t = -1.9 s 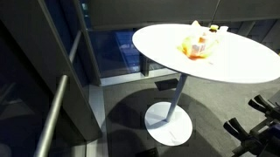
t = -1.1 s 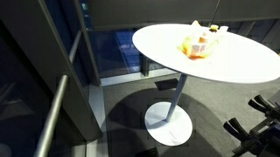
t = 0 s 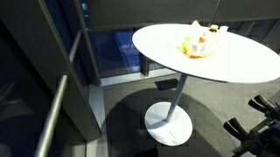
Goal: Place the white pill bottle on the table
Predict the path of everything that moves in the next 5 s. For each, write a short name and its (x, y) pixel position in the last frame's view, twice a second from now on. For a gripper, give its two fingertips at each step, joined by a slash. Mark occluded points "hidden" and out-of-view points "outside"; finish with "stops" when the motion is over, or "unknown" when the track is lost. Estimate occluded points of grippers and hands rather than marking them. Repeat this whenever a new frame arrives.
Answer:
gripper: outside outside outside outside outside/(219, 2) (217, 22)/(204, 23) (212, 29)/(200, 30) (212, 31)/(200, 32) (212, 32)/(200, 32) (210, 32)/(198, 33) (207, 32)/(196, 32)

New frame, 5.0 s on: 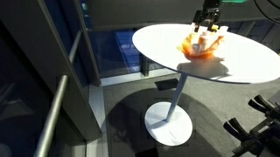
white pill bottle with orange label: (203, 41) (202, 41) (199, 40) (198, 37) (201, 29) (209, 17) (215, 12) (215, 17) (214, 22) (212, 27) (208, 33)
gripper: (207, 32)/(196, 32) (206, 32)/(194, 33) (203, 34)/(195, 35) (202, 34)/(197, 34) (206, 24)/(200, 24) (214, 9)/(208, 9) (222, 4)/(216, 3) (224, 9)/(217, 8) (221, 14)/(215, 14) (216, 22)/(210, 22) (210, 28)/(204, 28)

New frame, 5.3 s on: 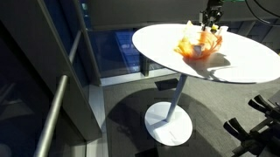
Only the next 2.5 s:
gripper: (208, 31)/(202, 31) (209, 27)/(199, 27) (219, 9)/(205, 10) (237, 6)/(221, 8) (260, 6)/(243, 10) outside/(266, 6)

